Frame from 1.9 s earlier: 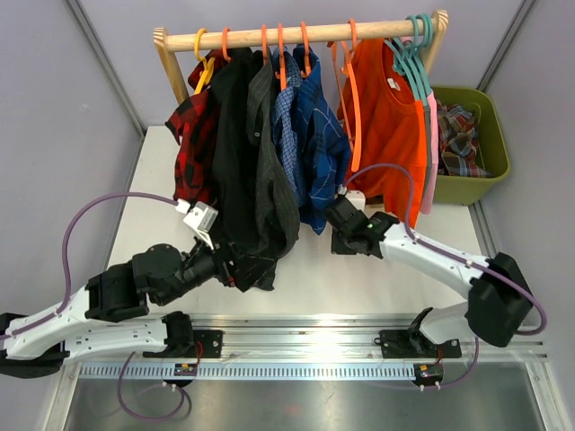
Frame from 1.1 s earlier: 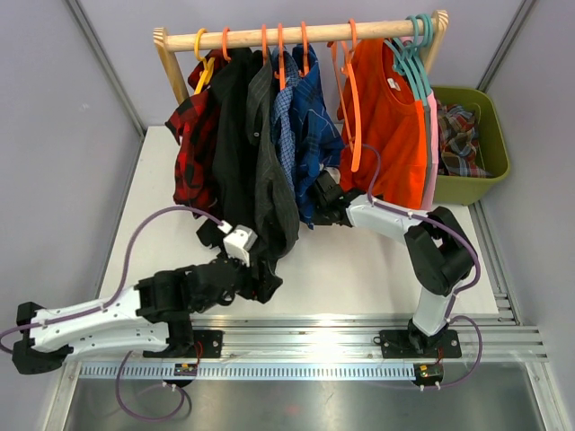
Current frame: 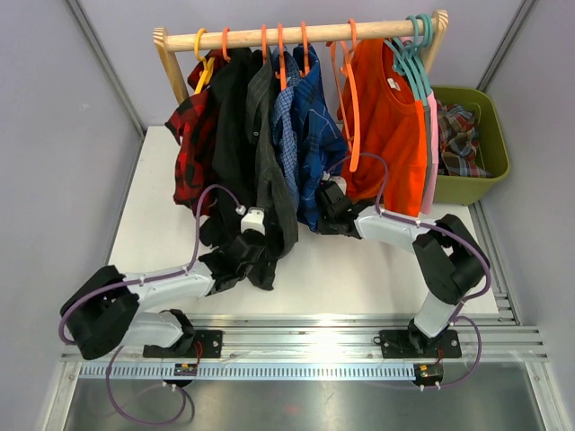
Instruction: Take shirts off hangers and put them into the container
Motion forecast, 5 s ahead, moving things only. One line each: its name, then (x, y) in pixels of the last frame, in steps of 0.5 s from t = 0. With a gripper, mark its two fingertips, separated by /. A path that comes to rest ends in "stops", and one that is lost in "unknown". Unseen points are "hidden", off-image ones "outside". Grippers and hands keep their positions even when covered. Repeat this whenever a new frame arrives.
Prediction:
orange plastic hanger: (309, 97) (309, 97) (309, 97) (309, 97) (309, 97) (309, 97) (309, 97) (309, 97) (311, 94) (313, 82) (321, 110)
robot's left gripper: (264, 247)/(264, 247) (271, 236)/(271, 236) (268, 238)/(275, 239) (262, 242)/(282, 247) (270, 248)/(273, 249) (262, 243)/(283, 249) (259, 243)/(281, 249) (255, 243)/(276, 249) (251, 245)/(272, 251) stops
robot's right gripper: (323, 229)/(323, 229) (325, 230)/(325, 230) (327, 237)/(327, 237) (319, 252)/(319, 252) (323, 252)/(323, 252) (307, 217)/(319, 210) (298, 157)/(323, 147) (303, 136)/(327, 129) (320, 120)/(328, 118) (323, 111)/(326, 110) (338, 140)/(340, 139)

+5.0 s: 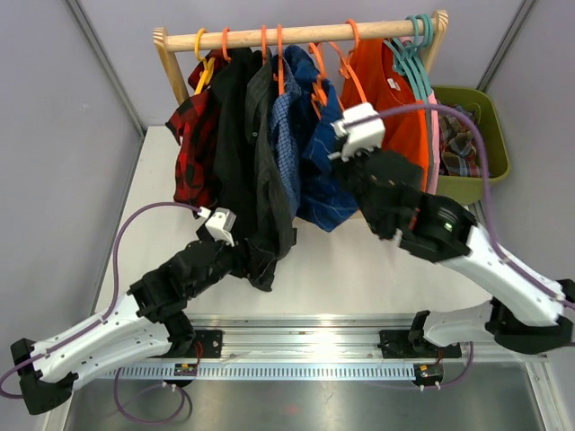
blue plaid shirt: (324, 151) (350, 194) (357, 212) (359, 217) (359, 220) (359, 220) (357, 214) (356, 198) (361, 192) (361, 185) (345, 192)
orange plastic hanger: (322, 112) (352, 165) (356, 197) (356, 203) (356, 202) (352, 201) (346, 193) (335, 174) (334, 170) (312, 155) (286, 149)
robot's left gripper: (253, 249)/(273, 254) (260, 238)/(282, 246) (305, 201)/(331, 218) (341, 189)/(370, 206) (350, 170)/(382, 188) (361, 173)/(364, 175) (344, 157)/(347, 158) (330, 134)/(333, 135) (330, 124)/(334, 126) (308, 116)/(311, 118) (247, 103)/(251, 104)
robot's right gripper: (341, 147)/(344, 146) (386, 205)/(389, 204) (385, 237)/(387, 236) (378, 241)/(380, 240) (377, 240)/(379, 238) (376, 239)/(378, 238) (379, 240)/(397, 231) (398, 234)/(398, 234) (417, 212)/(417, 212) (428, 201)/(428, 201) (431, 197)/(431, 197)

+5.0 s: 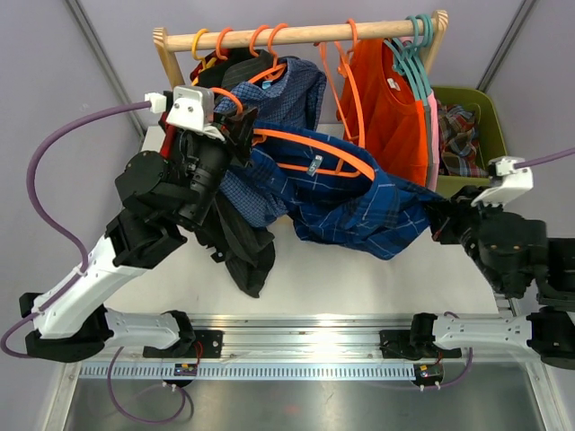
blue plaid shirt: (343, 192) (334, 216) (334, 236) (328, 246) (317, 265) (319, 282) (321, 286) (323, 291) stops
orange plastic hanger: (284, 148) (291, 192) (301, 252) (261, 294) (301, 268) (313, 251) (323, 245) (332, 238) (335, 233) (334, 230) (333, 227)
robot's left gripper: (246, 106)/(250, 106) (242, 129)/(245, 130) (308, 198)/(310, 199) (277, 216)/(276, 219) (306, 219)/(308, 221) (306, 214)/(309, 215) (316, 205)/(318, 206) (312, 211)/(318, 215) (243, 195)/(270, 213) (229, 212)/(257, 226) (227, 214)/(255, 227)
robot's right gripper: (426, 200)/(426, 200) (410, 211)/(410, 211) (391, 225)/(391, 225) (382, 236)/(382, 236) (366, 219)/(406, 205) (353, 223)/(389, 204) (334, 257)/(354, 238) (347, 246)/(347, 246) (383, 202)/(383, 202) (370, 214)/(370, 214) (362, 221)/(362, 221)

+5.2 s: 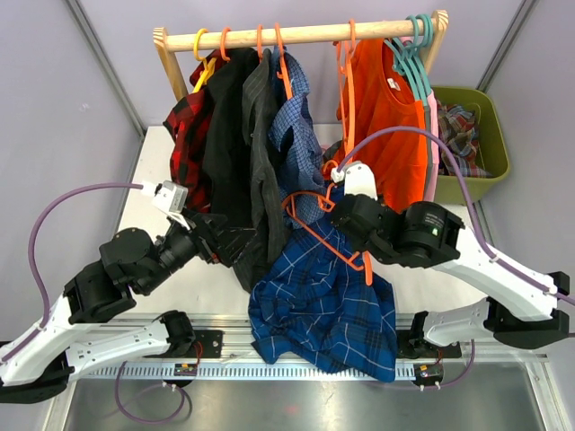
orange plastic hanger: (332, 225) (357, 212) (389, 192) (381, 203) (373, 215) (359, 223) (342, 173) (337, 104) (327, 86) (318, 85) (314, 95)
robot's left gripper: (227, 217)/(255, 230) (223, 221)/(249, 234) (224, 221)/(250, 234) (253, 218)/(281, 230) (251, 216)/(278, 229) (241, 219)/(268, 232) (229, 221)/(254, 234) (226, 225)/(250, 238) (222, 227)/(245, 241) (218, 227)/(239, 242) (227, 228)/(251, 242)
robot's right gripper: (355, 228)/(355, 228) (364, 249)/(364, 249) (415, 212)/(415, 212) (475, 211)/(475, 211) (416, 230)/(416, 230) (380, 229)/(380, 229) (362, 181)/(362, 181) (358, 135)/(358, 135) (333, 99)/(333, 99) (333, 117)/(333, 117) (324, 156)/(365, 140)

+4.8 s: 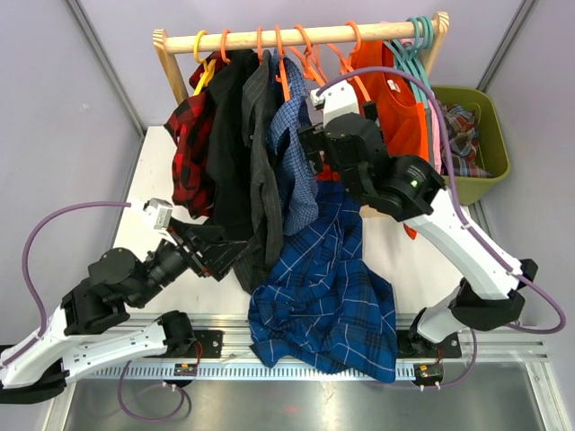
blue plaid shirt: (323, 293) (323, 293) (323, 293) (320, 291) (311, 287) (333, 279) (359, 268) (395, 248) (444, 205) (487, 116) (485, 70)
robot's left gripper: (224, 228)/(247, 242) (231, 229)/(256, 243) (232, 231)/(257, 243) (232, 232)/(257, 244) (225, 234)/(249, 246) (225, 235)/(248, 247) (228, 233)/(253, 245) (236, 230)/(261, 243) (234, 228)/(259, 242) (231, 224)/(254, 238) (217, 224)/(240, 237)
robot's right gripper: (320, 146)/(359, 131) (326, 208)/(363, 190) (327, 283)/(360, 270) (309, 289)/(339, 285) (282, 283)/(307, 279) (327, 275)/(327, 275) (387, 252)/(387, 252) (452, 239)/(452, 239) (493, 164)/(493, 164) (550, 37)/(550, 37) outside

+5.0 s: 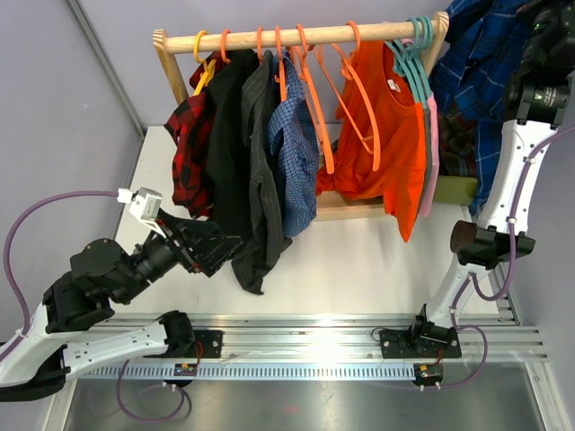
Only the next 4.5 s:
blue plaid shirt: (485, 72) (490, 32) (475, 54) (475, 57) (476, 60) (473, 63) (466, 95) (457, 127) stops
robot's left gripper: (217, 224)/(240, 237) (221, 221)/(248, 231) (221, 220)/(249, 229) (220, 219)/(248, 229) (217, 221)/(243, 230) (217, 224)/(243, 232) (221, 224)/(247, 232) stops
robot's right gripper: outside outside outside outside outside outside (500, 48)/(500, 48) (461, 127)/(461, 127) (447, 146)/(450, 149) (464, 66)/(492, 83)

